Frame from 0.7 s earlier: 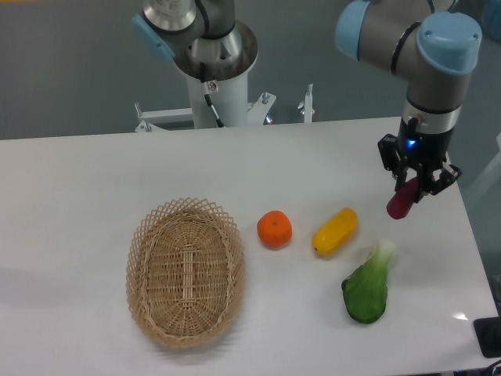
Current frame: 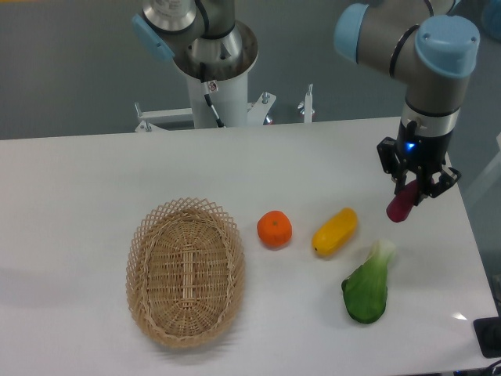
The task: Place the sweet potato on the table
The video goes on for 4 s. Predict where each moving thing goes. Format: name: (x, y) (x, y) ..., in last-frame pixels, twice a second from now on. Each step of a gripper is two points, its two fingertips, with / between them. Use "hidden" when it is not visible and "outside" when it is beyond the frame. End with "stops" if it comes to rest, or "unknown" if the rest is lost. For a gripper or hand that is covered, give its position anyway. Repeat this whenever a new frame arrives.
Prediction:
purple sweet potato: (404, 201) (385, 233) (360, 267) (325, 276) (291, 280) (283, 284) stops
gripper: (409, 198)/(402, 194) (398, 226)/(390, 223) (368, 263)/(360, 259) (315, 283)/(308, 280) (288, 276)/(281, 272) (295, 281)/(273, 268) (320, 290)/(281, 269) (395, 268)/(347, 255) (453, 208)/(404, 190)

